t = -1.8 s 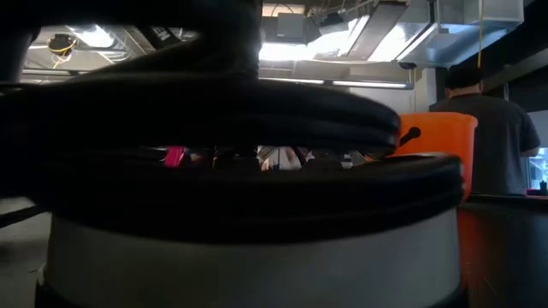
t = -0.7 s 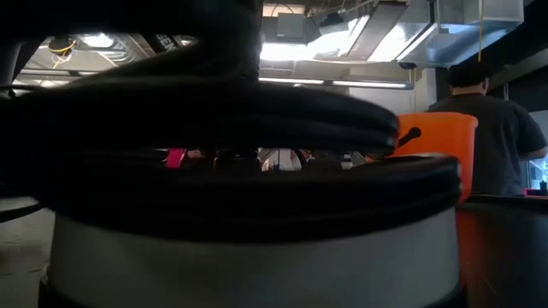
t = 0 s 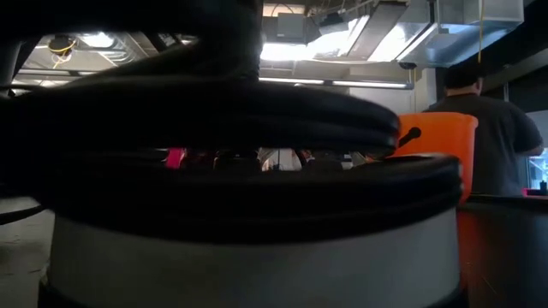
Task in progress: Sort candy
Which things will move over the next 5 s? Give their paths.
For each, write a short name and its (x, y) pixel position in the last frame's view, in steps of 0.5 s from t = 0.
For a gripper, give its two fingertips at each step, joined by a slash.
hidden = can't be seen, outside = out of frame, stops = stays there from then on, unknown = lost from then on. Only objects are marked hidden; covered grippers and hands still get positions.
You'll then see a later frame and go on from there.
right gripper: outside outside outside outside outside outside outside outside (416, 120)/(408, 116) (404, 102)/(403, 99) (395, 87)/(398, 85)

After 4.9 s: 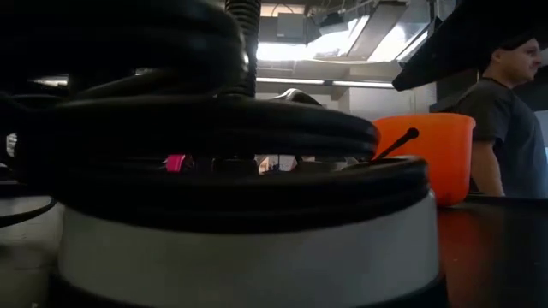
right gripper: (395, 87)/(398, 85) (395, 87)/(398, 84) (393, 86)/(397, 83) (390, 81)/(394, 79) (354, 94)/(361, 93) (310, 111)/(320, 111) (279, 136)/(295, 137) (267, 172)/(287, 172) (263, 181)/(278, 181) (267, 177)/(274, 177) (262, 148)/(269, 148)

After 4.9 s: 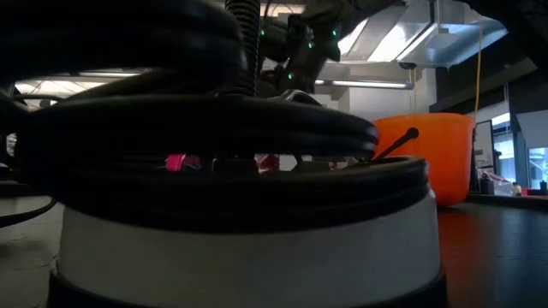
red candy packet: (264, 163) (266, 118) (284, 61) (344, 35) (382, 61) (413, 81) hidden hidden hidden hidden hidden
right gripper: (261, 157)/(268, 157) (265, 112)/(271, 112) (284, 53)/(291, 54) (347, 27)/(353, 28) (383, 54)/(389, 54) (412, 75)/(419, 76) (415, 76)/(423, 81) (417, 63)/(425, 70) (411, 6)/(420, 8) outside outside

